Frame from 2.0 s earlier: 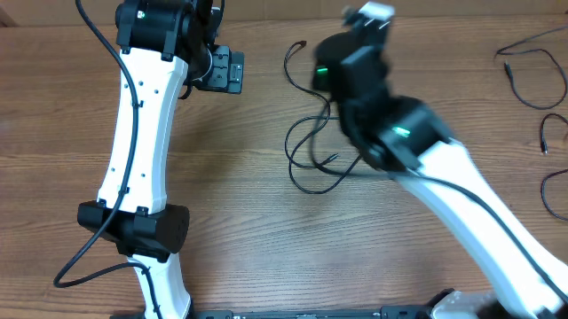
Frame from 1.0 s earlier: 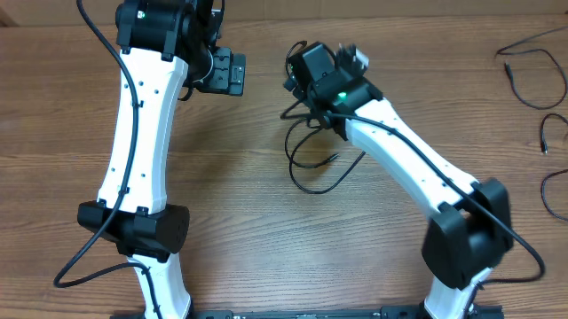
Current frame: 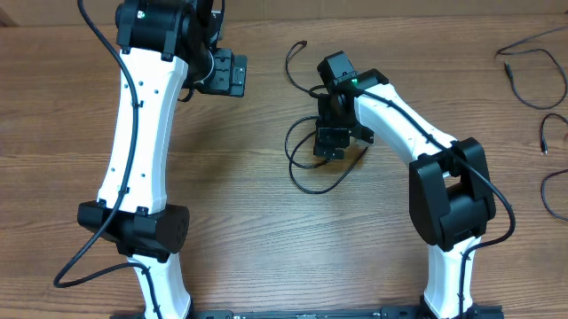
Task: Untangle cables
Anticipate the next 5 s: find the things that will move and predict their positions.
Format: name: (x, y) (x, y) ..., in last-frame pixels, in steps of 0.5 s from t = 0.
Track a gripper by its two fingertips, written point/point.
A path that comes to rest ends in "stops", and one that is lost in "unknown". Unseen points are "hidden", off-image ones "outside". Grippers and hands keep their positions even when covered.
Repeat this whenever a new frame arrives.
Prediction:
robot's right gripper: (322, 118)/(320, 155) (327, 103)/(338, 139) (328, 108)/(353, 137) (319, 110)/(344, 138) (315, 115)/(337, 138) (317, 114)/(339, 140) (337, 133)/(349, 159) (336, 132)/(348, 158) (326, 136)/(340, 161) (317, 139)/(331, 160) (318, 135)/(331, 153)

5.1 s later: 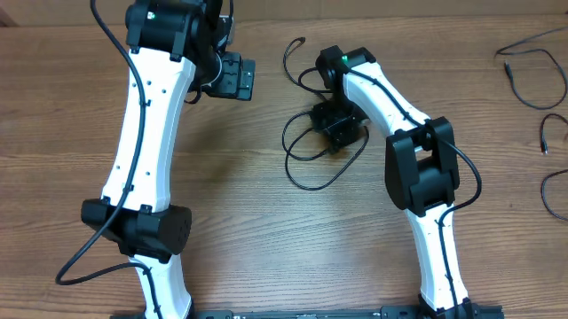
long looped black cable: (315, 130) (315, 130) (315, 129) (315, 129) (317, 129) (323, 130) (335, 132) (337, 136) stops
robot's left gripper: (199, 88)/(247, 92) (210, 93)/(255, 97) (157, 58)/(208, 54) (146, 64)/(197, 58) (146, 68)/(196, 62) (146, 68)/(197, 62) (148, 68)/(199, 62) (153, 68)/(202, 62) (154, 68)/(203, 62) stops
robot's right gripper: (321, 135)/(335, 154) (325, 122)/(340, 142) (322, 92)/(339, 118) (322, 105)/(339, 130) (318, 124)/(318, 124) (333, 138)/(333, 138) (343, 111)/(343, 112) (347, 115)/(347, 115) (333, 131)/(352, 152) (333, 139)/(347, 155) (330, 136)/(352, 162)

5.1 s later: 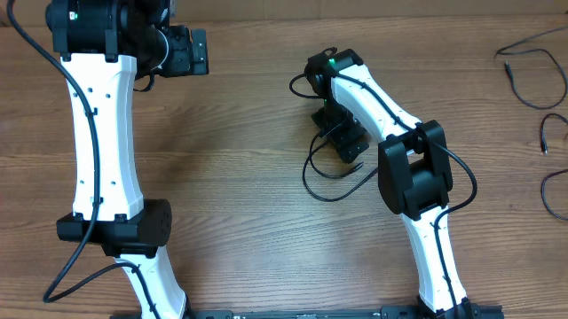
long looped black cable: (338, 140) (336, 138) (336, 138) (336, 138) (336, 139) (339, 142) (339, 142) (339, 142) (339, 142) (340, 145) (342, 151)
robot's right gripper: (330, 135)/(351, 161) (321, 128)/(343, 156) (323, 129)/(345, 156) (322, 113)/(344, 142) (330, 126)/(351, 154) (344, 121)/(364, 151) (329, 117)/(351, 146) (324, 116)/(345, 146) (330, 115)/(344, 146) (336, 136)/(346, 167) (344, 148)/(345, 150)

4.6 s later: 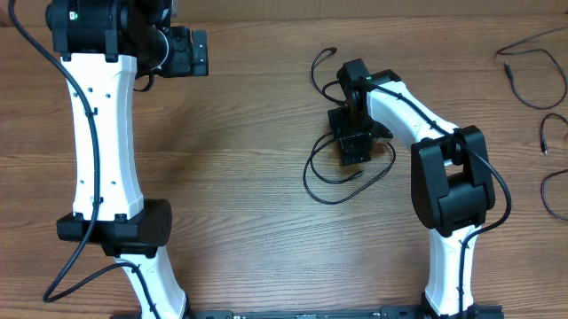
long looped black cable: (340, 146) (343, 152) (357, 165) (370, 173) (375, 156) (417, 129) (490, 150) (524, 167) (513, 178) (504, 189) (506, 195)
robot's left gripper: (158, 67)/(207, 64) (163, 67)/(212, 64) (163, 67)/(212, 64) (163, 66)/(212, 65) (163, 66)/(212, 65) (164, 66)/(214, 65) (166, 66)/(216, 65) (169, 66)/(219, 66) (185, 67)/(235, 70) (187, 70)/(236, 72) (194, 70)/(242, 72)
robot's right gripper: (336, 136)/(347, 167) (344, 148)/(344, 148) (345, 149)/(345, 149) (376, 164)/(376, 164) (376, 113)/(376, 113) (481, 13)/(481, 13) outside outside (539, 130)/(539, 130) (541, 167)/(541, 167) (520, 198)/(520, 198)

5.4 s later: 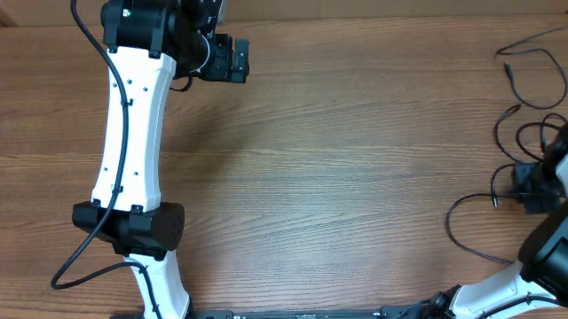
long looped black cable: (507, 195) (509, 195) (509, 198) (509, 199) (509, 199) (505, 197) (485, 183) (478, 178) (466, 173) (462, 172) (460, 172)
robot's left gripper: (200, 69)/(247, 70) (200, 69)/(247, 71) (201, 66)/(247, 69) (201, 79)/(247, 83) (202, 76)/(247, 81) (203, 75)/(249, 80) (210, 74)/(255, 81) stops
robot's right gripper: (522, 199)/(522, 199) (503, 191)/(509, 224) (536, 205)/(532, 247) (525, 280)/(524, 280) (558, 296)/(558, 296) (565, 274)/(565, 274) (532, 204)/(532, 205) (518, 188)/(518, 188) (497, 172)/(497, 172) (519, 173)/(519, 173) (485, 223)/(485, 223)

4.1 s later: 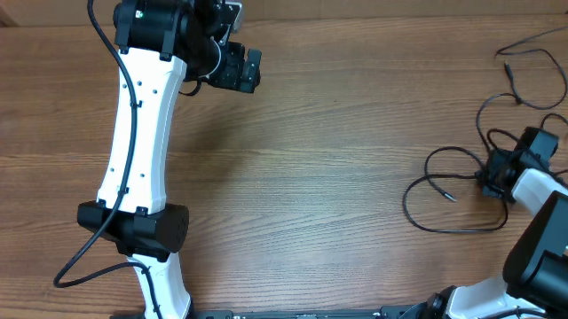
long looped black cable: (463, 172) (461, 172) (459, 173) (458, 173) (461, 171) (464, 167) (468, 160) (467, 161) (465, 161) (464, 161) (491, 152)
robot's right gripper: (491, 172)/(491, 172) (509, 190)/(509, 190) (478, 229)/(478, 229) (430, 245)/(430, 245) (407, 223)/(407, 223) (431, 201)/(431, 201) (475, 176)/(475, 176) (442, 161)/(442, 161) (420, 192)/(420, 192) (407, 186)/(407, 186) (443, 172)/(443, 172)

